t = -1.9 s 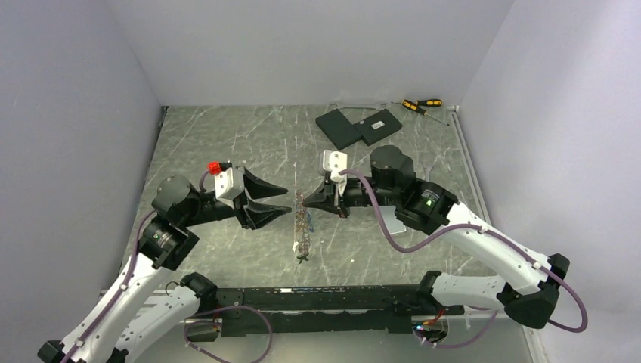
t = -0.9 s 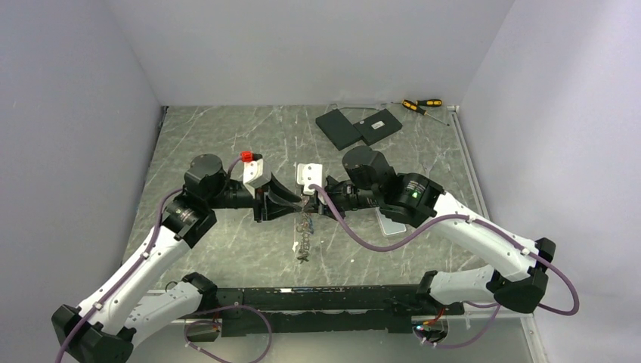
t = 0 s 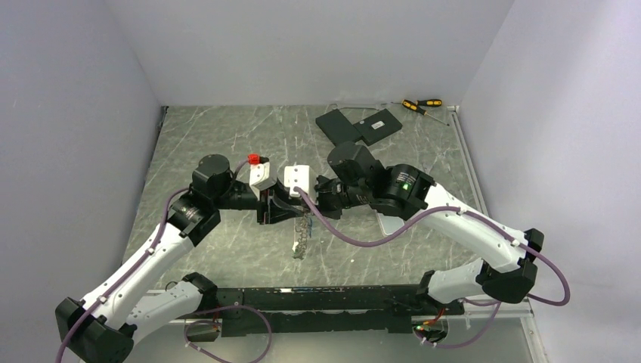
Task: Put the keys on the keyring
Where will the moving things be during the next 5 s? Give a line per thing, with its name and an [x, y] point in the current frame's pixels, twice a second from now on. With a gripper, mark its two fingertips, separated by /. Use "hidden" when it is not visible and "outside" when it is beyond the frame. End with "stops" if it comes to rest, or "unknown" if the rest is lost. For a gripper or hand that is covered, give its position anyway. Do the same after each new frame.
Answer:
robot's right gripper: [304, 210]/[304, 210] [305, 211]/[305, 210] [316, 208]/[319, 189] [314, 211]/[313, 197] [309, 213]/[308, 205] [308, 211]/[307, 205] [304, 217]/[303, 208] [302, 216]/[300, 210] stops

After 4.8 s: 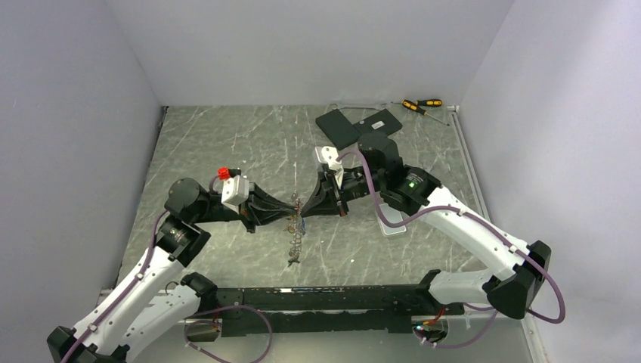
robot's right gripper: [300, 214]/[300, 214] [298, 214]/[298, 213] [296, 215]/[294, 209] [306, 212]/[304, 197] [298, 205]/[297, 196] [293, 205]/[293, 200] [294, 203]/[294, 202] [296, 202]/[296, 202] [303, 211]/[303, 211] stops

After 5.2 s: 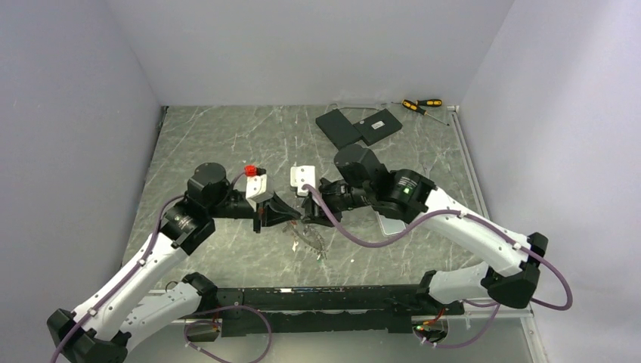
large metal keyring with tagged keys: [306, 230] [298, 245] [298, 239] [293, 236] [293, 240] [297, 235] [296, 234] [294, 235] [293, 233] stops
robot's right gripper: [302, 220]/[302, 207] [308, 216]/[308, 203] [299, 229]/[299, 219] [296, 225]/[296, 223] [297, 227]/[298, 218] [298, 222]/[298, 216] [302, 215]/[302, 215] [307, 207]/[307, 207] [308, 222]/[311, 204] [305, 228]/[307, 216] [310, 225]/[312, 217]

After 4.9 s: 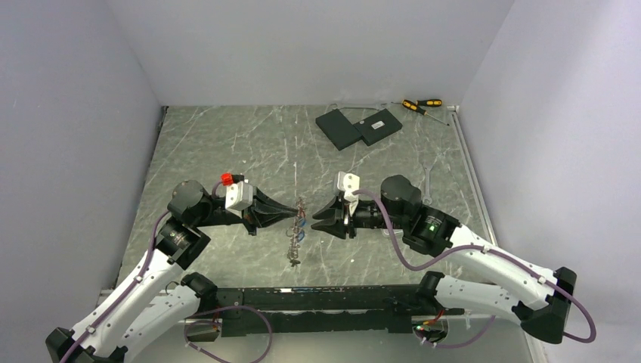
large metal keyring with tagged keys: [297, 230] [299, 233] [299, 234] [298, 232] [295, 228] [296, 227] [295, 215] [273, 182] [270, 170] [285, 180] [292, 186]
robot's left gripper: [296, 212]/[296, 212] [296, 212]/[296, 212] [296, 211]/[296, 211] [296, 211]/[296, 211] [296, 210]/[296, 210] [295, 208]/[295, 208] [287, 194]/[291, 212] [237, 167]/[261, 186] [205, 163]/[235, 174] stops
robot's right gripper: [311, 225]/[312, 217] [304, 227]/[305, 220] [302, 225]/[303, 215] [300, 227]/[301, 216] [298, 222]/[298, 220] [303, 219]/[303, 219] [305, 202]/[305, 201] [274, 165]/[275, 165] [274, 152]/[274, 152] [303, 196]/[303, 195] [318, 211]/[319, 209]

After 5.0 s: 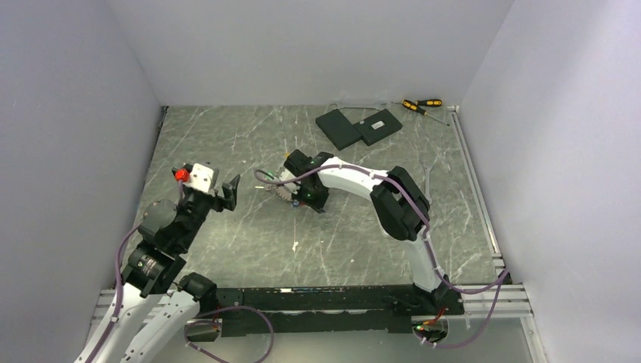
robot's right gripper: [319, 212]/[320, 210] [332, 218]/[343, 200] [332, 183]/[354, 161] [348, 174]/[377, 161] [358, 179]/[385, 170] [356, 181]/[383, 173] [353, 186]/[381, 179] [349, 189]/[378, 180] stops

